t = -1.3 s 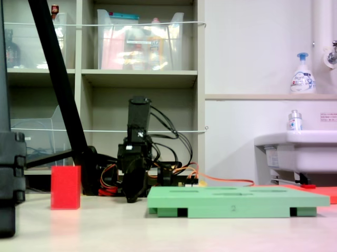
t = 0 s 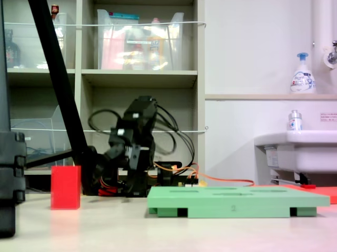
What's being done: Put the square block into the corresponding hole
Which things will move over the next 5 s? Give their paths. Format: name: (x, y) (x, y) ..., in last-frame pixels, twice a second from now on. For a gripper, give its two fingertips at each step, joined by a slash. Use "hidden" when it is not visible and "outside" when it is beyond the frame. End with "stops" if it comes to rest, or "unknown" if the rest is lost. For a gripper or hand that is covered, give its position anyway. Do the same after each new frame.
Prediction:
red square block: (66, 187) (66, 187) (66, 187) (66, 187) (69, 186) (86, 178) (143, 158) (174, 167) (184, 178) (186, 184) (183, 187)
black robot gripper: (94, 183)/(130, 198) (73, 173)/(117, 196) (52, 163)/(105, 194) (38, 162)/(93, 192) (49, 189)/(88, 194) (70, 180)/(105, 187) (127, 157)/(160, 162) (157, 168)/(191, 169) (167, 180)/(201, 179) (158, 165)/(203, 173) (136, 120)/(188, 138)

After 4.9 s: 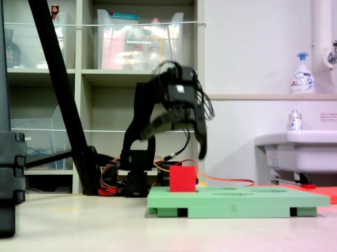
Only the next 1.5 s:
black robot gripper: (141, 139)/(202, 159) (115, 47)/(132, 52) (130, 159)/(139, 160) (140, 201)/(144, 200)

